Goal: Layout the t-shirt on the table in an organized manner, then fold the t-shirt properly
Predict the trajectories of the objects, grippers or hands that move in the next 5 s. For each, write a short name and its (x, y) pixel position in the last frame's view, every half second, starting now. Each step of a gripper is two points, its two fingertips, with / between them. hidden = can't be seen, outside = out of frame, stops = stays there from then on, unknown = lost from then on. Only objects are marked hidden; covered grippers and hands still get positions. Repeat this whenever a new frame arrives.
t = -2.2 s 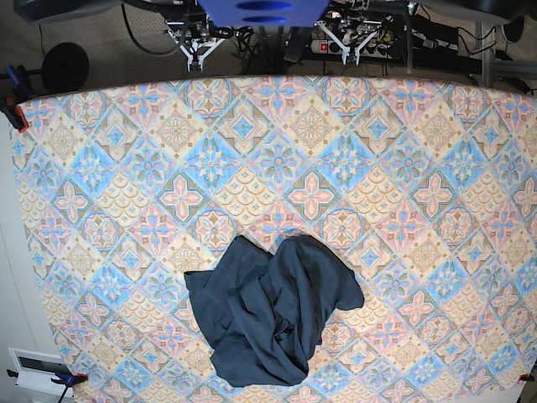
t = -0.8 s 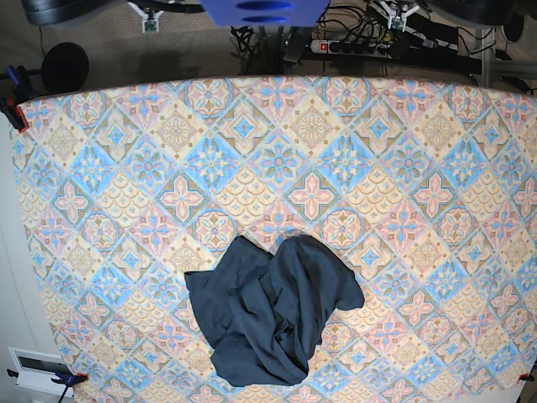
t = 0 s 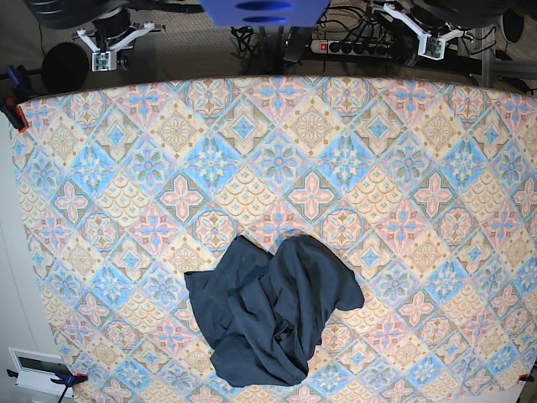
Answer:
dark blue t-shirt: (270, 309) (270, 309) (270, 309) (270, 309) (270, 309) (270, 309) (270, 309) (255, 295) (196, 260) (141, 232) (135, 228)
robot's left gripper: (412, 58)/(412, 58) (405, 124)/(405, 124) (368, 155)/(368, 155) (369, 159)/(369, 159) (369, 150)/(369, 150) (369, 150)/(368, 150) (369, 150)/(368, 150) (368, 150)/(368, 150) (369, 152)/(368, 152) (327, 178)/(327, 178) (246, 190)/(223, 171)
robot's right gripper: (127, 57)/(127, 57) (179, 118)/(178, 118) (238, 230)/(234, 232) (298, 214)/(280, 225) (282, 230)/(264, 239) (286, 240)/(268, 249) (281, 249)/(278, 251) (239, 259)/(238, 259) (108, 215)/(107, 215) (30, 199)/(29, 199) (77, 201)/(75, 201)

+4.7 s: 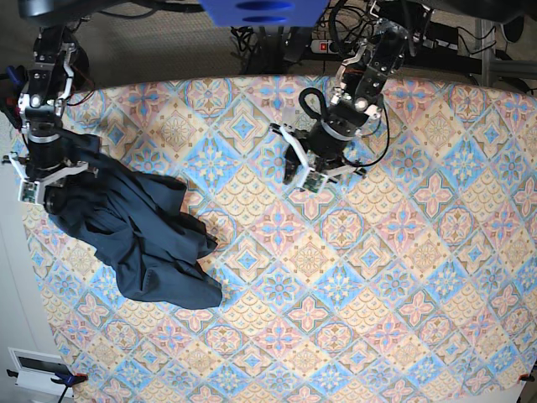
dark blue t-shirt: (133, 227) (136, 228) (137, 228) (144, 226) (187, 203) (211, 186) (198, 189) (178, 186) (174, 186) (167, 187) (188, 196)
robot's left gripper: (295, 182)/(280, 175) (219, 203)/(198, 182) (191, 217)/(178, 196) (185, 201)/(185, 201) (281, 184)/(281, 184) (334, 194)/(333, 194) (312, 204)/(312, 204) (276, 217)/(276, 217) (266, 201)/(244, 182) (252, 223)/(232, 202) (248, 246)/(247, 246)
robot's right gripper: (59, 202)/(58, 202) (75, 201)/(74, 201) (77, 200)/(76, 200) (144, 187)/(143, 187) (270, 145)/(270, 146) (282, 158)/(281, 159) (160, 160)/(159, 160) (84, 171)/(83, 171) (79, 170)/(78, 170) (83, 168)/(82, 168) (89, 170)/(88, 170)

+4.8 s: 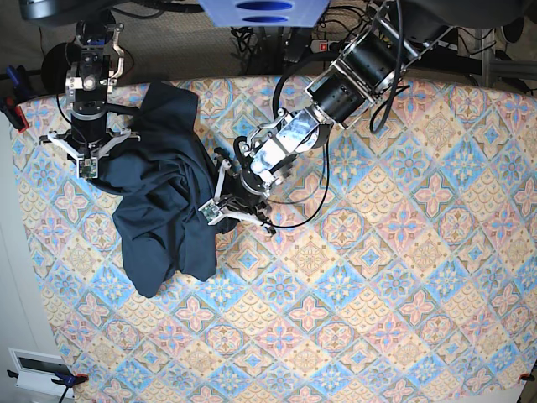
dark blue t-shirt: (164, 187) (237, 213) (272, 219) (276, 216) (276, 216) (276, 216) (276, 216) (275, 217) (263, 218) (251, 219) (248, 218)
robot's left gripper: (224, 219)/(224, 218) (329, 262)/(327, 261) (376, 165)/(374, 164) (389, 171)/(371, 166) (390, 171)/(372, 165) (390, 171)/(372, 165) (390, 171)/(372, 166) (391, 171)/(373, 166) (397, 174)/(379, 168) (393, 142)/(374, 127) (355, 162)/(327, 138)
robot's right gripper: (90, 169)/(89, 169) (79, 168)/(79, 168) (151, 163)/(147, 165) (230, 151)/(210, 166) (253, 131)/(238, 150) (242, 126)/(228, 142) (232, 137)/(220, 150) (215, 150)/(215, 151) (106, 186)/(105, 187) (88, 199)/(87, 199) (87, 198)/(86, 198)

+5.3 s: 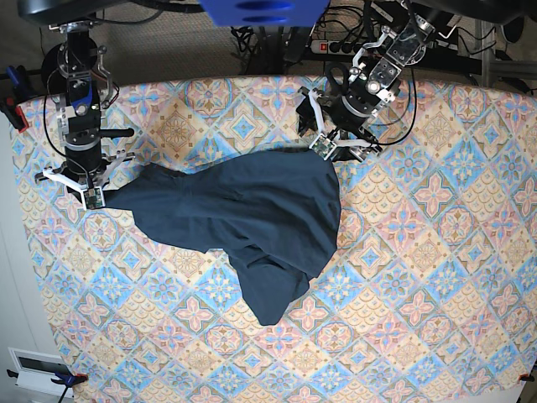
dark blue t-shirt: (248, 218) (246, 219) (275, 225) (298, 248) (296, 297) (297, 352) (294, 330) (329, 269) (343, 253) (347, 249) (348, 248)
robot's left gripper: (341, 155)/(312, 134) (314, 167)/(312, 166) (400, 219)/(398, 218) (455, 282)/(452, 282) (431, 362)/(428, 361) outside (443, 401)/(440, 400) (452, 248)/(449, 247) (472, 183)/(469, 182) (499, 188)/(497, 188) (498, 189)/(496, 189)
robot's right gripper: (88, 197)/(87, 197) (88, 197)/(87, 197) (115, 226)/(114, 226) (121, 282)/(120, 283) (119, 370)/(118, 370) outside (44, 400)/(43, 400) (97, 264)/(97, 264) (201, 206)/(192, 213) (224, 224)/(208, 235) (224, 246)/(208, 256)

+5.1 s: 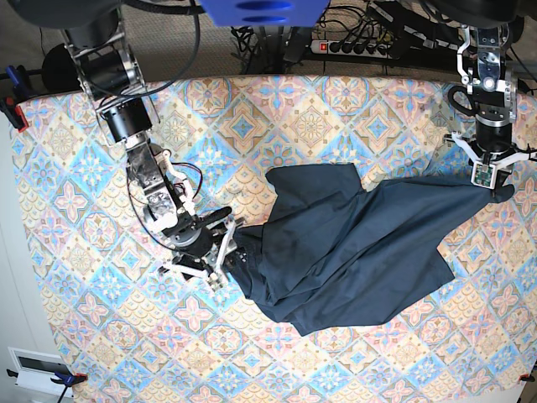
dark blue t-shirt: (348, 248) (348, 247) (347, 247) (347, 246) (348, 243) (343, 240) (336, 229) (332, 220) (342, 214) stops
robot's left gripper: (498, 189)/(496, 189) (488, 185)/(486, 185) (489, 186)/(486, 185) (489, 185)/(486, 185) (488, 185)/(486, 185) (487, 186)/(485, 186) (485, 185)/(483, 184) (495, 141)/(493, 140) (486, 149)/(471, 147) (485, 123)/(456, 118) (499, 179)/(474, 187)
robot's right gripper: (227, 253)/(210, 262) (252, 230)/(237, 241) (270, 228)/(255, 239) (266, 223)/(251, 232) (259, 257)/(258, 257) (218, 247)/(218, 247) (152, 166)/(152, 166) (182, 153)/(177, 155) (250, 107)/(241, 119) (225, 177)/(214, 187) (214, 216)/(198, 227)

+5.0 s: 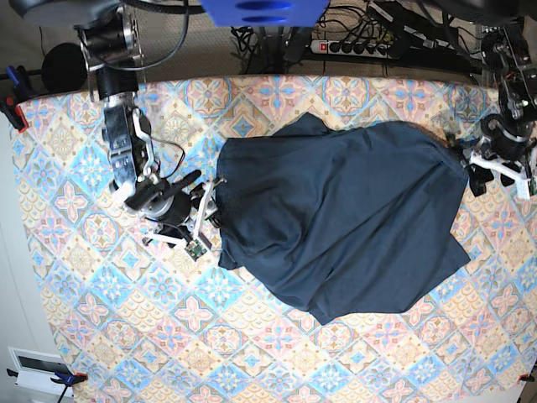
dark blue t-shirt: (344, 213) (344, 213) (343, 213) (313, 207) (306, 206) (304, 208) (300, 213) (294, 221) (298, 222) stops
robot's left gripper: (499, 179)/(474, 187) (491, 181)/(466, 191) (492, 183)/(467, 193) (481, 209)/(458, 219) (455, 236)/(436, 253) (413, 251)/(412, 251) (447, 317)/(446, 318) (459, 280)/(431, 291) (466, 192)/(436, 195) (477, 151)/(450, 158) (454, 147)/(433, 160)
robot's right gripper: (214, 216)/(198, 227) (231, 222)/(209, 234) (219, 239)/(218, 239) (133, 183)/(131, 184) (134, 181)/(132, 182) (125, 188)/(124, 189) (120, 191)/(118, 191) (121, 191)/(119, 192) (133, 188)/(131, 188) (134, 199)/(132, 200) (125, 195)/(122, 196)

